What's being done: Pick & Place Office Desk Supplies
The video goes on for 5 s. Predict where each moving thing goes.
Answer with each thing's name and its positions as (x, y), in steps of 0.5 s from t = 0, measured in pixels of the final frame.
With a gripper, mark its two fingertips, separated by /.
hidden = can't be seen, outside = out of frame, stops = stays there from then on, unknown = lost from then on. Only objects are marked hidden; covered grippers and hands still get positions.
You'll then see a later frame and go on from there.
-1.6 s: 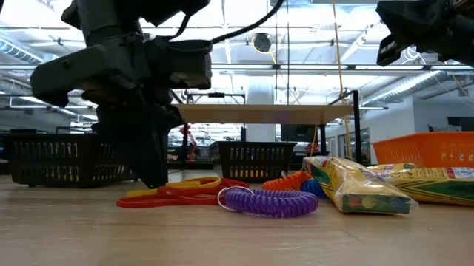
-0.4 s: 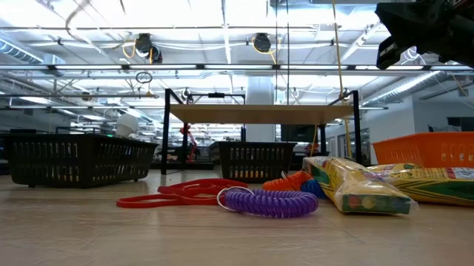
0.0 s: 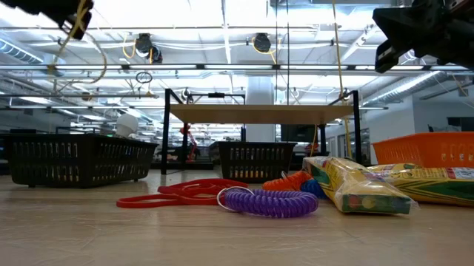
yellow rubber band: (78, 50) (79, 53) (84, 67) (92, 113) (87, 153) (82, 168) (80, 174) stops
robot's left gripper: (91, 1)/(91, 1) (83, 28)/(83, 28) (107, 12)/(107, 12) (105, 93)/(105, 93) (97, 130)/(96, 130) (109, 111)/(98, 102) (105, 18)/(103, 15) (104, 31)/(103, 31) (109, 75)/(109, 74) (117, 79)/(117, 79) (118, 80)/(118, 79)
robot's right gripper: (374, 29)/(374, 29) (373, 31)/(373, 31) (369, 33)/(369, 33) (369, 34)/(369, 34) (369, 34)/(369, 34) (369, 34)/(369, 34) (370, 34)/(370, 34) (370, 34)/(370, 34) (371, 32)/(371, 32) (353, 25)/(353, 25) (307, 34)/(306, 34)

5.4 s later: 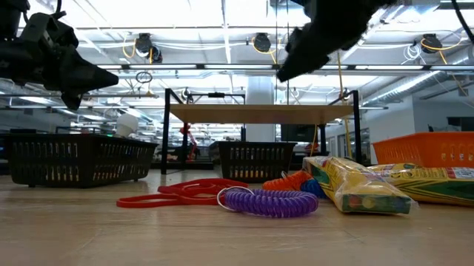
orange coil keychain: (288, 183) (288, 183) (289, 185) (292, 184) (295, 183) (270, 164) hidden (342, 21) (353, 24) (320, 31) (290, 73)
yellow crayon box: (355, 185) (355, 185) (362, 184) (375, 184) (390, 185) (397, 185) stops
yellow crayon box: (390, 176) (390, 176) (390, 176) (394, 176) (400, 176) stops
yellow crayon box: (433, 185) (433, 185) (434, 185) (438, 186) (443, 187) stops
blue coil keychain: (324, 188) (324, 188) (326, 188) (334, 188) (344, 187) stops
robot's right gripper: (291, 60)/(285, 70) (274, 94)/(265, 101) (297, 160)/(287, 160) (308, 171)/(297, 169) (308, 183)/(302, 182) (276, 84)/(276, 84) outside (353, 10)/(353, 10) (364, 15)/(364, 15) (329, 16)/(329, 16) (283, 35)/(283, 35)

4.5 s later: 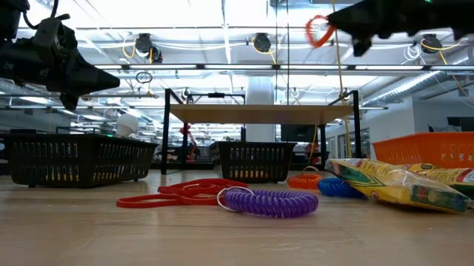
orange coil keychain: (320, 31) (290, 73) (260, 115) (243, 146) (246, 161) (247, 170) stops
robot's right gripper: (329, 16)/(329, 16) (283, 35)/(283, 35) (260, 97)/(260, 97) (251, 134)/(251, 134) (250, 138)/(250, 140) (249, 41)/(246, 51) outside/(312, 2) (345, 9)/(345, 9) (356, 14)/(356, 14) (353, 27)/(353, 27) (347, 44)/(347, 44)

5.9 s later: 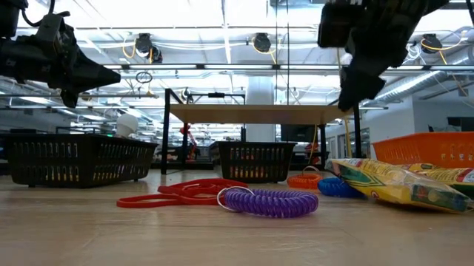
yellow crayon box: (400, 176) (400, 176) (400, 176) (403, 176) (394, 162) (376, 137) hidden hidden (412, 3) (426, 5) (436, 5)
orange plastic basket: (434, 157) (434, 157) (434, 157) (443, 157) (446, 157) (442, 158) stops
robot's right gripper: (344, 88)/(342, 100) (351, 121)/(351, 130) (365, 156)/(367, 158) (384, 166)/(385, 167) (382, 176)/(379, 177) (356, 146)/(355, 148) outside outside outside outside outside

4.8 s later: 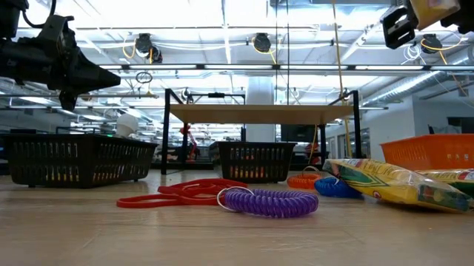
yellow crayon box: (433, 6) (441, 5) (447, 20) (449, 60) (457, 126) (460, 156) hidden hidden hidden hidden hidden
orange plastic basket: (441, 158) (441, 158) (441, 158) (441, 158) (449, 158) stops
robot's left gripper: (121, 80)/(121, 79) (121, 80)/(121, 79) (121, 80)/(121, 79) (120, 81)/(120, 80) (120, 81)/(120, 80) (120, 81)/(120, 79) (119, 81)/(119, 80) (120, 74)/(119, 72) stops
robot's right gripper: outside outside outside (433, 37)/(427, 45) (437, 118)/(432, 120) outside/(459, 148) (461, 112)/(441, 126) (419, 99)/(402, 109) outside/(381, 2) (401, 6)/(401, 6) outside

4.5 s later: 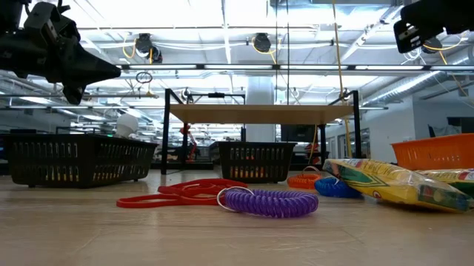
robot's left gripper: (121, 72)/(120, 70) (121, 72)/(120, 71) (121, 72)/(121, 71) (119, 66)/(118, 65) (130, 50)/(130, 50) (174, 49)/(173, 44) (201, 127)/(197, 125) (213, 170)/(205, 176) (206, 193)/(203, 196) (201, 193)/(199, 194) (193, 188)/(190, 189)
robot's right gripper: (401, 6)/(401, 6) outside outside outside outside outside outside outside stops

